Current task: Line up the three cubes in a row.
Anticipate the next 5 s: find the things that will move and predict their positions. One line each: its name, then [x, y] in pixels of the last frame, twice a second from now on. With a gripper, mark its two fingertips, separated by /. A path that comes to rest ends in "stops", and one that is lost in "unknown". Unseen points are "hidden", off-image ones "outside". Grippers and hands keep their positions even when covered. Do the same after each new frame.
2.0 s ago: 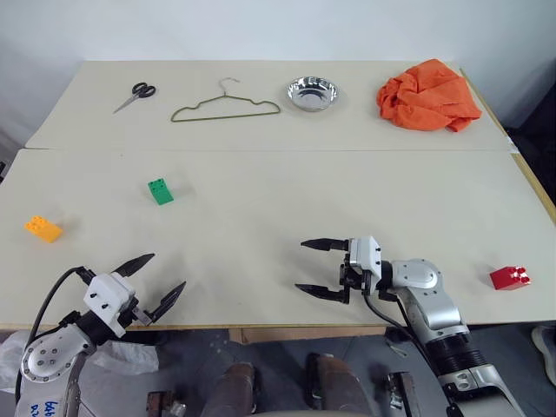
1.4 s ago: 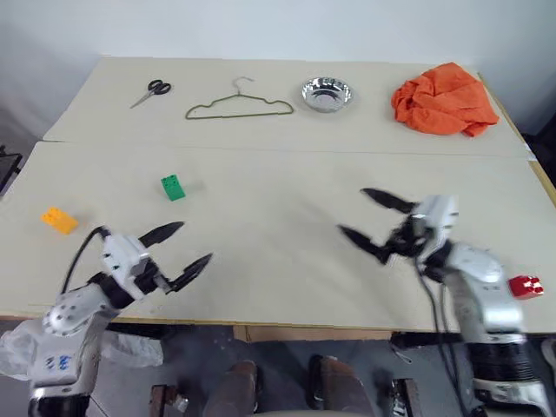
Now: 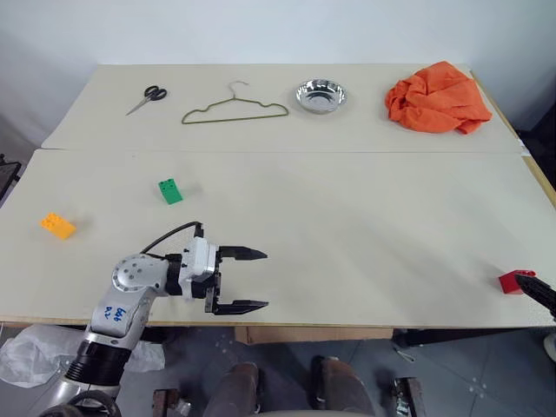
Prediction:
red block: [520, 282] [520, 281] [420, 229] [305, 252] [300, 244] stops
green block: [170, 191] [170, 191] [151, 197] [165, 190] [162, 191] [160, 192] [162, 192] [168, 189] [170, 189] [171, 189] [177, 180]
yellow block: [58, 226] [58, 226] [35, 239] [47, 227] [45, 229] [42, 230] [45, 229] [52, 224] stops
left gripper: [268, 256]/[268, 303] [267, 253]/[270, 300] [229, 247]/[242, 289] [203, 256]/[223, 293] [194, 258]/[218, 294] [181, 257]/[208, 291] [56, 300]/[102, 298] [86, 238]/[132, 229] [125, 195]/[168, 187] [155, 186]/[195, 184] [166, 180]/[186, 176]
right gripper: [534, 269]/[515, 275] [504, 274]/[496, 275] [417, 216]/[404, 234] [293, 245]/[295, 264] [290, 233]/[292, 255] [292, 219]/[295, 256] [351, 200]/[344, 237] [374, 203]/[361, 240] [364, 208]/[353, 247] [357, 207]/[347, 247] [357, 214]/[347, 253]

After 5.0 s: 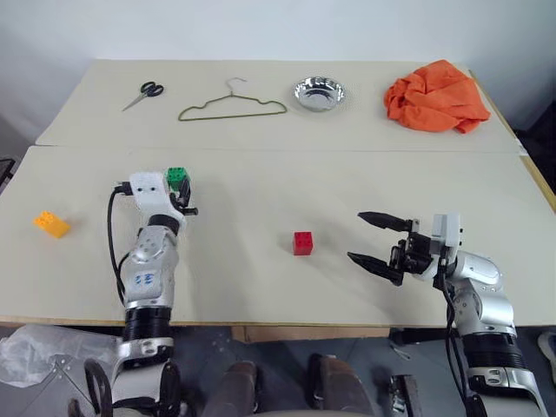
green block: [177, 180] [239, 251] [245, 242] [243, 239] [239, 240] [248, 240] [245, 240] [243, 240] stops
yellow block: [51, 224] [59, 222] [58, 222] [54, 224] [46, 228] [58, 218] [54, 220] [52, 221] [90, 225] [154, 231] [194, 234]
left gripper: [166, 180]/[186, 176] [239, 238]/[241, 259] [245, 231]/[246, 250] [231, 222]/[234, 248] [152, 198]/[175, 230] outside [4, 231]/[45, 217] [27, 220]/[60, 209] [81, 220]/[98, 219] [151, 223]/[160, 234] [193, 223]/[197, 243]
right gripper: [357, 214]/[347, 253] [389, 226]/[375, 266] [392, 231]/[377, 270] [377, 230]/[364, 272] [329, 213]/[326, 264] [304, 210]/[306, 267] [302, 212]/[304, 266] [301, 213]/[303, 267] [315, 217]/[315, 269] [339, 221]/[334, 271] [356, 223]/[348, 272]

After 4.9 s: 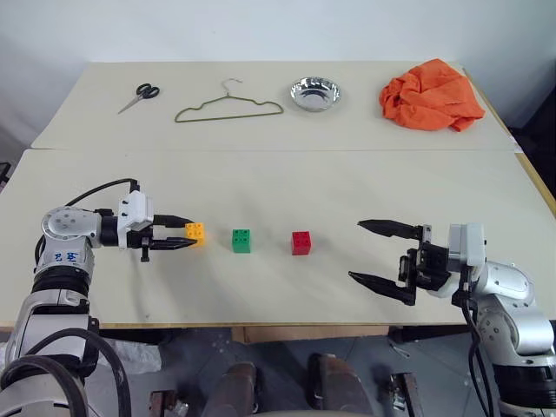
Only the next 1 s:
left gripper: [195, 222]/[198, 242] [189, 225]/[192, 251] [183, 227]/[186, 261]

